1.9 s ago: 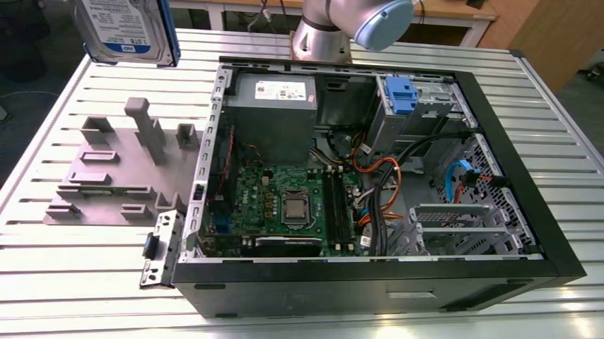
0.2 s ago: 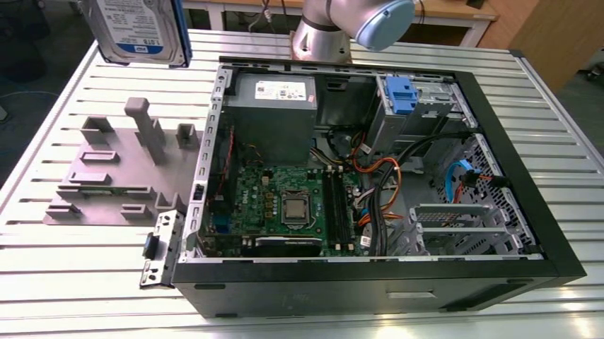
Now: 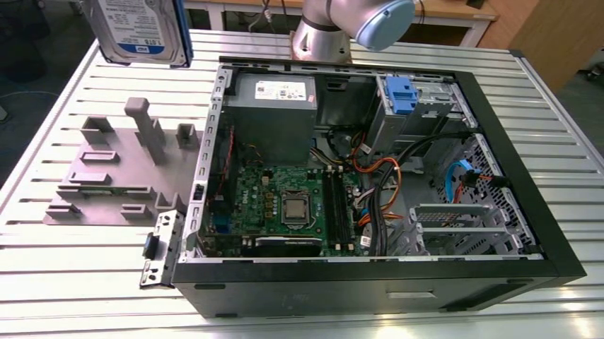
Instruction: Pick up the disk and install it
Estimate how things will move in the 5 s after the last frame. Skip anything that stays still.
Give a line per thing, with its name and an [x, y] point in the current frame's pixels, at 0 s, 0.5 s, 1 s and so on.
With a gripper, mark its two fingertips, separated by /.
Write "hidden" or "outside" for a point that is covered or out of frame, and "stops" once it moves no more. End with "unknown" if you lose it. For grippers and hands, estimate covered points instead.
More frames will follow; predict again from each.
hard disk in blue caddy: [137, 15] [142, 15] [146, 15] [150, 15] [155, 15] [159, 16] [164, 16] [170, 16] [177, 17] [184, 17] [192, 17]

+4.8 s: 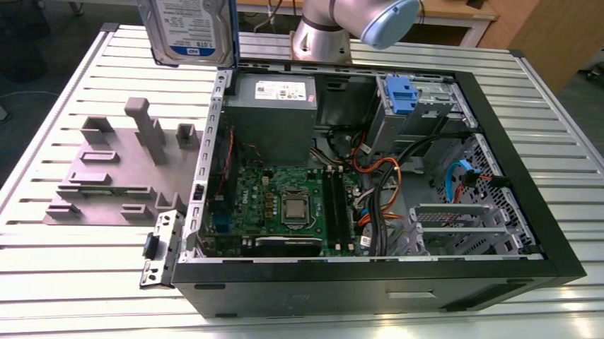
hard disk in blue caddy: [189, 17] [198, 17] [205, 18] [215, 18] [223, 18] [229, 19] [229, 20] [229, 22] [229, 24] [231, 27] [234, 32]

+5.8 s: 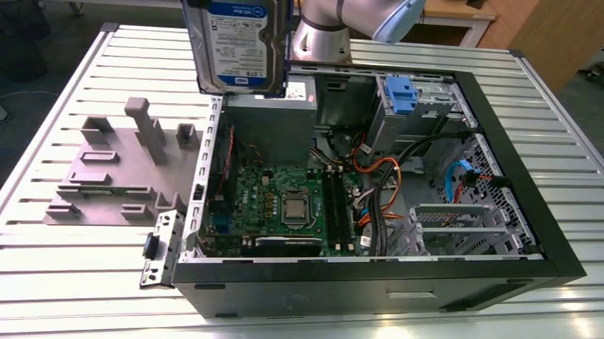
hard disk in blue caddy: [239, 40] [260, 42] [280, 44] [298, 45] [312, 46] [312, 46] [312, 46] [313, 47] [313, 49] [318, 54] [323, 59]
gripper: [207, 7]/outside [230, 10]/outside [254, 13]/[256, 0] [275, 15]/[276, 3] [284, 17]/[284, 5] [284, 17]/[284, 5] [284, 18]/[285, 5] [284, 18]/[285, 5] [284, 21]/[285, 8] [285, 27]/[285, 13] [285, 33]/[286, 19]

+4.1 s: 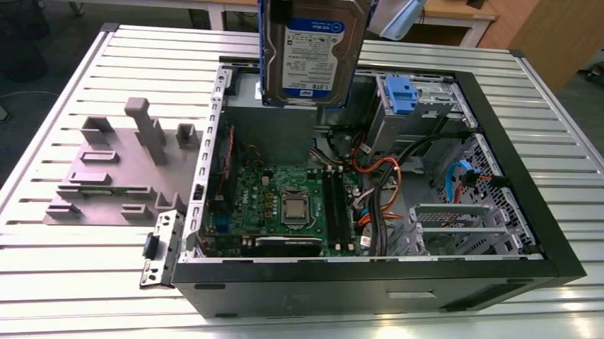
hard disk in blue caddy: [313, 50] [319, 55] [324, 60] [329, 65] [343, 68] [360, 70] [371, 74] [381, 79] [388, 86] [395, 94] [404, 97]
gripper: [284, 23]/[285, 9] [285, 28]/[285, 14] [285, 34]/[286, 20] [293, 40]/[293, 25] [314, 42]/[312, 27] [336, 44]/[334, 29] [350, 47]/[347, 32] [356, 53]/[353, 37] [366, 64]/[361, 47] [370, 70]/[366, 53] [377, 76]/[372, 58]

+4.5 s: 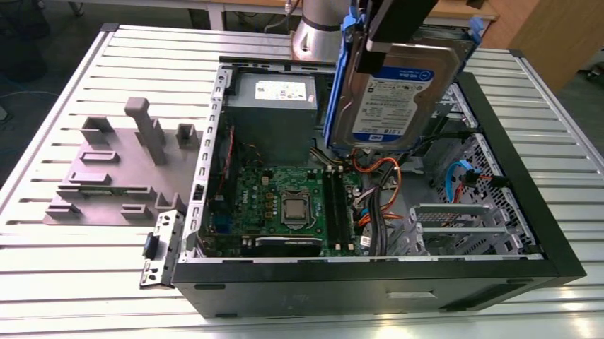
hard disk in blue caddy: [395, 94] [404, 97] [413, 101] [422, 104] [431, 107] [438, 116] [445, 123] [452, 129] [461, 138] [472, 145] [486, 150]
gripper: [370, 70]/[366, 53] [377, 76]/[372, 58] [390, 79]/[384, 61] [404, 82]/[398, 64] [413, 87]/[406, 69] [418, 96]/[411, 76] [424, 103]/[416, 83] [432, 110]/[424, 90] [441, 120]/[432, 99] [454, 129]/[445, 107] [471, 134]/[461, 112]

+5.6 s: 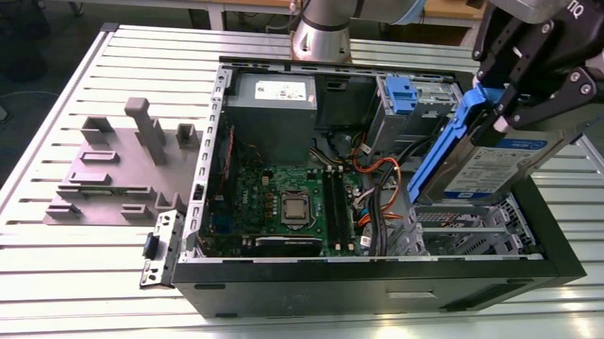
hard disk in blue caddy: [497, 155] [503, 161] [506, 166] [506, 170] [505, 174] [505, 178] [504, 181] [502, 183] [500, 185] [489, 195] [472, 210]
gripper: [486, 140]/[475, 119] [493, 147]/[482, 125] [494, 156]/[483, 134] [495, 164]/[485, 141] [495, 169]/[484, 146] [494, 171]/[484, 149] [492, 173]/[482, 151] [490, 175]/[480, 153] stops

